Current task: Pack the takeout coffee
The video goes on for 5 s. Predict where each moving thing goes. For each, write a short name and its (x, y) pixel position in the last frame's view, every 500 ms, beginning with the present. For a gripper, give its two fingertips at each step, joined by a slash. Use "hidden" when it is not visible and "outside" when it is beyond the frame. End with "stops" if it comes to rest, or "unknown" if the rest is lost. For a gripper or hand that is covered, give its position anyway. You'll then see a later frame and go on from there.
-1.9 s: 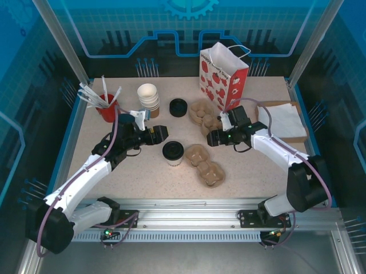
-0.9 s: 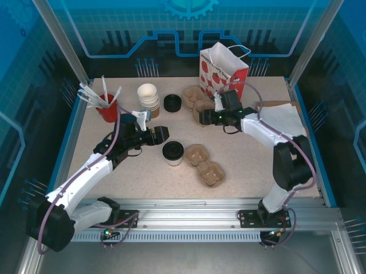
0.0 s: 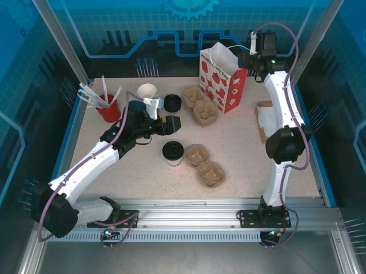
red and white paper bag: (222, 78) (223, 78) (224, 76) (231, 83) (243, 102) (242, 121) (230, 127) (228, 126) (231, 126) stops
robot's left gripper: (170, 120)/(181, 121) (170, 122)/(182, 122) (171, 122)/(183, 123) (171, 122)/(183, 123) (170, 124)/(181, 125) (171, 126)/(182, 126) (171, 126)/(182, 126) (171, 125)/(182, 126) (171, 126)/(182, 126) (165, 129)/(177, 130) (155, 127)/(167, 127)
robot's right gripper: (242, 59)/(254, 59) (243, 62)/(248, 61) (244, 62)/(246, 62) (249, 66)/(250, 66) (260, 90)/(260, 90) (259, 115)/(260, 115) (251, 119)/(252, 119) (245, 113)/(245, 113) (252, 112)/(262, 112) (230, 142)/(241, 135) (201, 166)/(210, 158)

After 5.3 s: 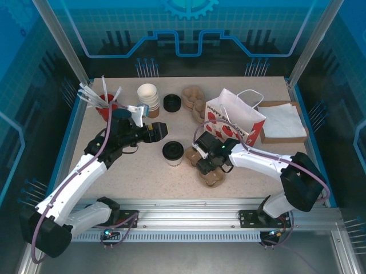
brown pulp cup carrier: (205, 166) (205, 166) (205, 166) (199, 156) (193, 146) (202, 102) (246, 78) (244, 85) (240, 90) (239, 95) (239, 100)
robot's left gripper: (155, 127)/(167, 127) (155, 127)/(168, 127) (155, 127)/(168, 127) (155, 128)/(168, 128) (152, 128)/(164, 126) (152, 116)/(163, 113) (190, 100)/(203, 102) (209, 96)/(218, 101) (213, 97)/(218, 100) stops
robot's right gripper: (202, 167)/(210, 160) (200, 167)/(207, 161) (200, 168)/(207, 163) (204, 165)/(208, 162) (192, 148)/(196, 144) (202, 106)/(206, 102) (245, 80)/(249, 79) (242, 89)/(246, 87) (239, 92)/(242, 90) (237, 96)/(240, 94) (237, 99)/(240, 97)

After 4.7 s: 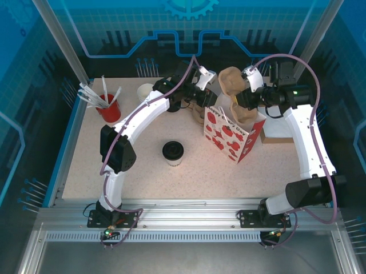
brown pulp cup carrier: (238, 96) (239, 102) (241, 107) (239, 111) (237, 112) (234, 114) (233, 114) (233, 115) (233, 116) stops
robot's right gripper: (237, 98)/(240, 96) (237, 103)/(240, 101) (239, 108)/(243, 106) (236, 112)/(239, 110) (235, 114)/(238, 112) (232, 116)/(235, 113) (231, 115)/(235, 113) (230, 115)/(234, 112) (232, 117)/(236, 115) (234, 117)/(237, 115) (235, 116)/(239, 115)

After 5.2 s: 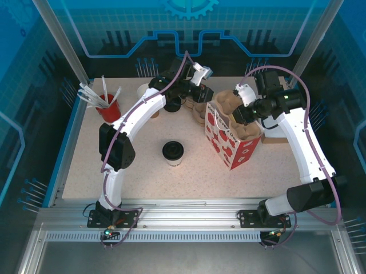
red and white paper bag: (233, 132) (233, 132) (233, 132) (233, 132) (233, 132) (233, 132) (234, 134) (233, 138) stops
brown pulp cup carrier: (237, 116) (238, 116) (238, 116) (238, 116) (238, 116) (239, 117) (239, 118) (237, 122) stops
robot's left gripper: (210, 95)/(213, 96) (210, 95)/(213, 96) (207, 93)/(214, 96) (195, 94)/(205, 97) (206, 113)/(215, 117) (214, 120)/(216, 121) (212, 119)/(212, 119) (209, 120)/(212, 121) (190, 105)/(200, 109) (198, 97)/(207, 100) (206, 105)/(211, 107)
robot's right gripper: (235, 117)/(239, 115) (237, 117)/(240, 116) (236, 117)/(240, 116) (236, 117)/(239, 116) (236, 117)/(239, 116) (236, 117)/(239, 116) (238, 117)/(241, 116) (236, 123)/(239, 121) (234, 125)/(237, 124) stops

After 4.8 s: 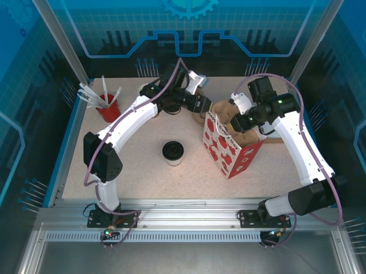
brown pulp cup carrier: (236, 124) (236, 124) (236, 124) (235, 125) (235, 127) (234, 127) (233, 127) (237, 132) (237, 134) (234, 132) (233, 134)
robot's left gripper: (205, 104)/(211, 107) (207, 105)/(211, 107) (208, 106)/(210, 107) (208, 106)/(210, 106) (209, 105)/(210, 106) (207, 106)/(209, 107) (202, 105)/(209, 107) (197, 101)/(206, 104) (190, 100)/(201, 104) stops
robot's right gripper: (234, 125)/(237, 124) (234, 125)/(237, 124) (234, 125)/(237, 124) (234, 128)/(237, 126) (233, 130)/(236, 129) (230, 124)/(233, 122) (232, 128)/(235, 126) (233, 134)/(236, 133) stops

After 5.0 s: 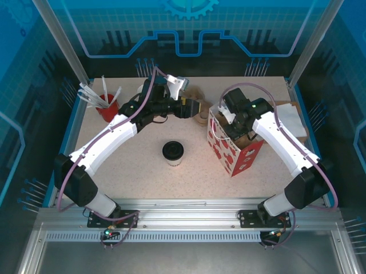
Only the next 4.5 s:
red and white paper bag: (234, 138) (234, 138) (233, 139) (232, 139) (229, 138) (227, 136) (227, 137) stops
brown pulp cup carrier: (233, 134) (233, 136) (232, 140) (230, 144) (228, 147) stops
robot's left gripper: (189, 102)/(200, 106) (189, 102)/(200, 106) (187, 107)/(198, 110) (187, 107)/(198, 111) (187, 108)/(198, 111) (187, 109)/(197, 112) (186, 109)/(197, 113) (183, 110)/(194, 113) (179, 115)/(190, 117) (153, 129)/(165, 128)
robot's right gripper: (232, 134)/(236, 132) (232, 136)/(235, 134) (229, 143)/(232, 141) (226, 148)/(230, 145) (223, 152)/(227, 149) (218, 152)/(224, 147) (216, 148)/(225, 140) (217, 137)/(227, 129) (218, 116)/(231, 107) (188, 119)/(202, 101)

